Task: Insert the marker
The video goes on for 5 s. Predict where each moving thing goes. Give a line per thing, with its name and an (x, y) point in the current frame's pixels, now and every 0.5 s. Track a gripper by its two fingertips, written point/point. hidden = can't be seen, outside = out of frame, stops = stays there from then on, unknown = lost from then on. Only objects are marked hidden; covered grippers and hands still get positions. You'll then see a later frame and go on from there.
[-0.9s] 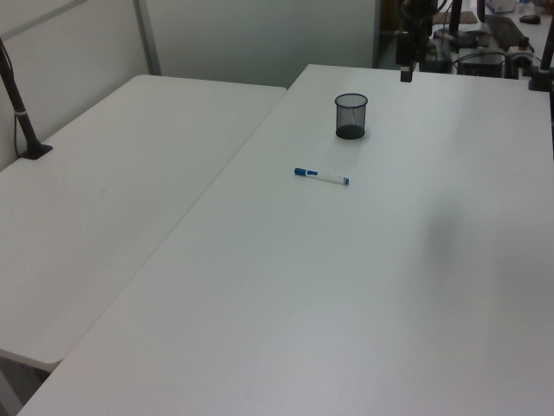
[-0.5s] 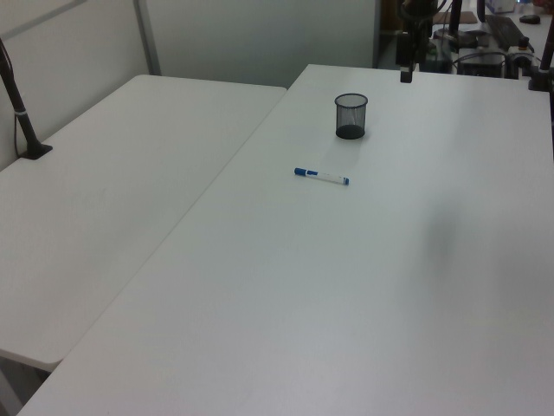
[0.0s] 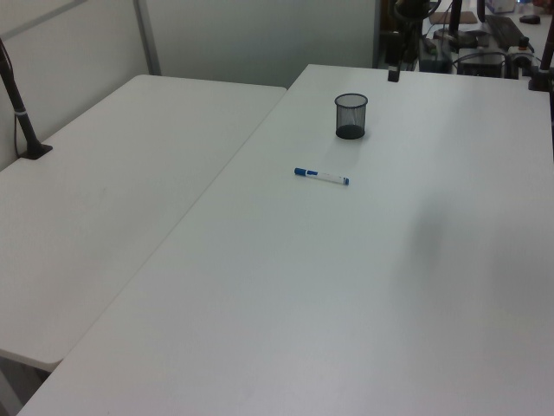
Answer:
blue and white marker: (321, 176) (321, 176) (321, 176) (321, 176) (321, 176) (315, 154) (325, 105) (338, 82) (345, 94) (347, 104) (349, 108)
gripper: (406, 63)/(393, 80) (351, 94)/(336, 111) (317, 138)/(302, 155) (303, 164)/(293, 177) (303, 171)/(298, 179) (296, 149)/(293, 152) (309, 94)/(305, 97) (322, 68)/(318, 70) (330, 79)/(326, 81) (334, 76)/(323, 82) (324, 73)/(303, 85)

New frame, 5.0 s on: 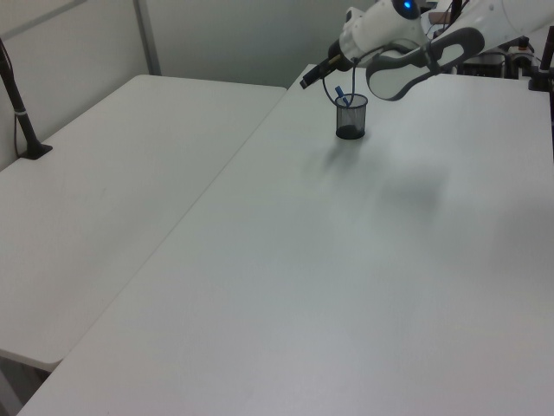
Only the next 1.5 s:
gripper: (324, 73)/(304, 85) (323, 79)/(303, 95) (365, 80)/(350, 99) (398, 61)/(384, 78)

